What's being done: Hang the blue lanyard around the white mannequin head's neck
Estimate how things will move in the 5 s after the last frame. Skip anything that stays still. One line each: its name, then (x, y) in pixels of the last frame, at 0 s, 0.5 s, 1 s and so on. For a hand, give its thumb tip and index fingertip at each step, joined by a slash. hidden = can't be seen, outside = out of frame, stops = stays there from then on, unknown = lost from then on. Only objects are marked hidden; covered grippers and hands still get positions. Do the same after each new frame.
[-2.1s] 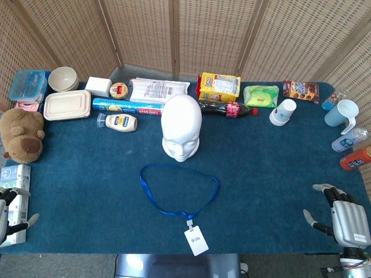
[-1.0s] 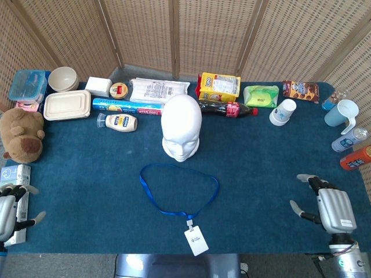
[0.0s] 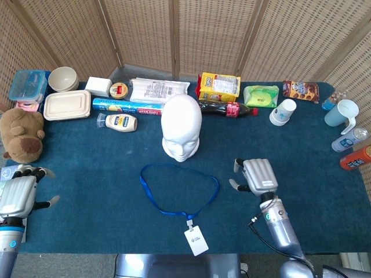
left robot hand: (59, 196)/(54, 177) (62, 194)/(58, 174) (62, 195)/(59, 176) (62, 197)/(59, 177) (60, 198)/(57, 178) (58, 198)/(55, 179) (58, 199)/(54, 180) (71, 193)/(70, 175) (100, 183)/(101, 168) (121, 179)/(123, 167) (136, 177)/(137, 166)
right robot hand: (230, 180)/(235, 171) (216, 182)/(221, 173) (213, 182)/(217, 174) (212, 181)/(217, 174) (212, 180)/(217, 174) (213, 179)/(216, 174) (215, 178)/(216, 175) stops

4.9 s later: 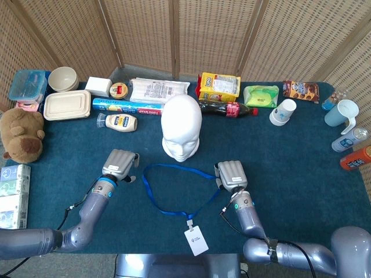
blue lanyard with white badge: (183, 205) (184, 205) (184, 205) (184, 205) (184, 205) (184, 205) (184, 205) (183, 204) (177, 199) (172, 178) (172, 158)
left robot hand: (135, 177)/(136, 166) (141, 178)/(142, 167) (146, 175)/(146, 164) (151, 175)/(151, 164) (151, 174)/(151, 165) (150, 171)/(150, 166) (149, 169)/(149, 167) (145, 167)/(145, 165) (135, 164)/(135, 161) (128, 152)/(128, 149) (131, 133)/(132, 129)
right robot hand: (217, 179)/(217, 177) (217, 179)/(218, 177) (219, 179)/(219, 177) (220, 179)/(220, 177) (220, 180)/(221, 177) (221, 180)/(222, 177) (220, 179)/(220, 177) (215, 179)/(215, 177) (206, 181)/(205, 178) (201, 175)/(201, 172) (202, 156)/(203, 153)

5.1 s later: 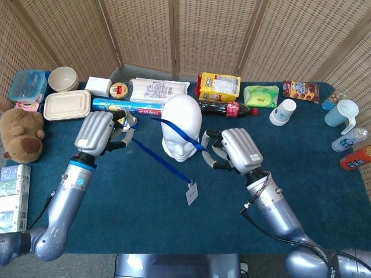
blue lanyard with white badge: (172, 154) (173, 130) (176, 123) (179, 122) (181, 122) (184, 122) (198, 147) (202, 148) stops
left robot hand: (133, 129)/(133, 125) (133, 108)/(134, 105) (137, 99)/(137, 96) (139, 96)/(140, 93) (141, 98)/(141, 95) (144, 99)/(144, 96) (154, 114)/(145, 80) (143, 120)/(132, 84) (113, 141)/(102, 105) (77, 171)/(66, 136) (53, 196)/(39, 166)
right robot hand: (203, 152)/(203, 148) (208, 131)/(209, 127) (209, 115)/(210, 111) (213, 107)/(214, 103) (217, 103)/(219, 99) (221, 97)/(225, 93) (220, 100)/(222, 73) (227, 104)/(231, 72) (251, 126)/(255, 93) (283, 162)/(290, 132) (309, 191)/(318, 162)

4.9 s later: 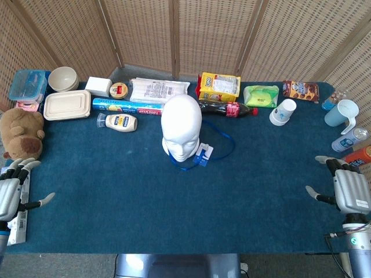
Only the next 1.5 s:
left robot hand: (54, 193)/(41, 163) (48, 207)/(34, 177) (53, 211)/(39, 181) (52, 210)/(38, 181)
right robot hand: (306, 186)/(315, 158) (319, 210)/(330, 182) (319, 213)/(330, 185) (320, 214)/(330, 186)

